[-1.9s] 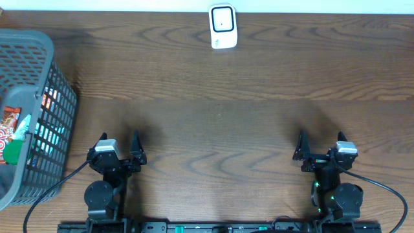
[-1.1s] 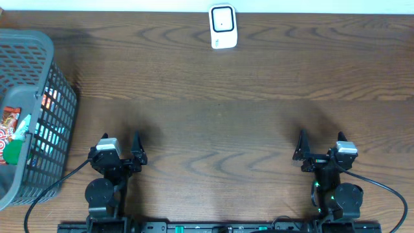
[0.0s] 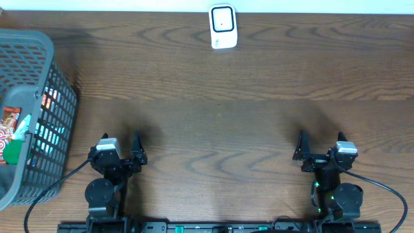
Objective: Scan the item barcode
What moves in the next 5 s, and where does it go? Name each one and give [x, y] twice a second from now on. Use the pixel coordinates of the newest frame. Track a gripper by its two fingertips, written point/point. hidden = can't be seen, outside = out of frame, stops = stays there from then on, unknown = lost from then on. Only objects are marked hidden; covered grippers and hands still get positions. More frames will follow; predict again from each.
robot's left gripper: [108, 134]/[137, 132] [108, 134]/[137, 132] [108, 134]/[137, 132] [119, 132]/[147, 134] [99, 86]/[134, 87] [5, 94]/[33, 66] outside [2, 167]/[12, 135] [13, 170]/[23, 139] [21, 170]/[30, 144] [20, 169]/[29, 143]

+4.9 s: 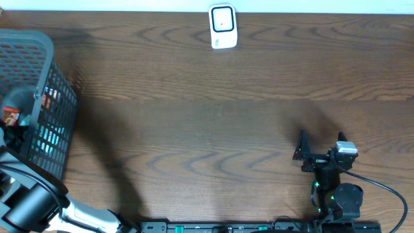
green-lidded jar: hidden hidden hidden hidden [52, 46] [154, 82] hidden hidden hidden [217, 112] [217, 112]
robot's left gripper: [20, 168]/[29, 143] [21, 169]/[31, 144] [26, 170]/[34, 150] outside [76, 43]/[92, 29] [173, 83]/[192, 73] [197, 117]/[211, 102] [209, 131]/[214, 109] [215, 125]/[222, 98] [182, 83]/[210, 61] outside

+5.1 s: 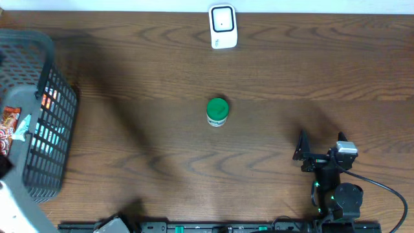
green-lidded jar: [217, 112] [217, 112] [217, 112] [217, 112] [217, 112] [217, 112] [217, 112] [217, 112] [219, 122] [220, 126] [220, 126]
teal wipes packet: [36, 133] [36, 133] [36, 134] [35, 134] [47, 109] [61, 77] [120, 73] [207, 87] [217, 94] [221, 96] [221, 96]
robot's left gripper: outside outside/[14, 102] [17, 154]/[28, 124] [28, 139]/[30, 132] [17, 133]/[18, 131] outside [160, 54]/[161, 53] [202, 76]/[203, 76] [215, 90]/[216, 90] [210, 89]/[213, 88] [123, 48]/[152, 36]

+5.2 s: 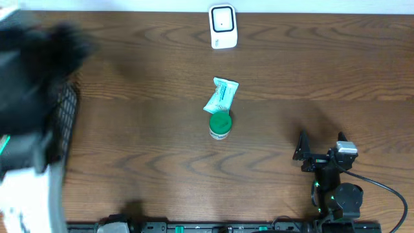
red-orange snack bar: hidden [6, 135] [6, 135] [6, 135] [1, 120] hidden hidden [13, 107] [21, 127] [25, 135] [25, 134]
small orange and white pack: hidden [49, 98] [49, 98] [49, 98] [42, 98] [41, 99] [41, 99] [40, 100] [37, 101] stops
robot's left gripper: [23, 58]/[54, 33] outside [0, 155]/[8, 127] outside outside outside outside outside outside/[11, 47] outside [18, 153]/[10, 135]

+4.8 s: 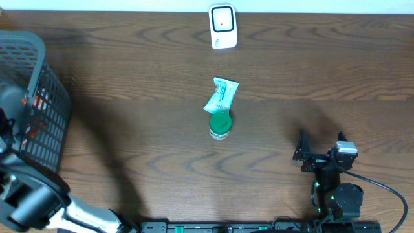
red-orange snack bar: [25, 135] [27, 134] [25, 135] [33, 78] [140, 91] [165, 102] [190, 114] stops
robot's left gripper: [10, 152]/[2, 131] [24, 156]/[17, 138] [11, 144]/[10, 143] outside [143, 82]/[146, 81] [177, 106]/[180, 106] [165, 98]/[190, 93] outside/[0, 43] outside/[4, 83] [8, 87]/[34, 72] [8, 88]/[34, 72]

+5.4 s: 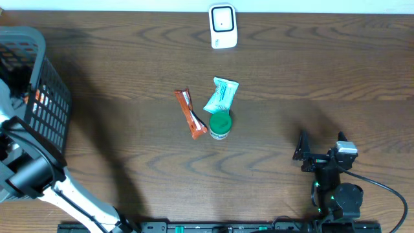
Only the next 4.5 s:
small orange and white pack: [37, 98] [37, 98] [38, 98] hidden hidden [171, 84] [225, 117] [242, 126] [251, 136] [244, 145]
robot's left gripper: [15, 101]/[39, 84] [22, 105]/[45, 87] [31, 111]/[54, 93] [31, 108]/[42, 100] outside/[14, 36] [179, 89]/[195, 99] [217, 119]/[225, 131] [242, 120]/[244, 136] [248, 122]/[250, 142] [250, 118]/[256, 144]

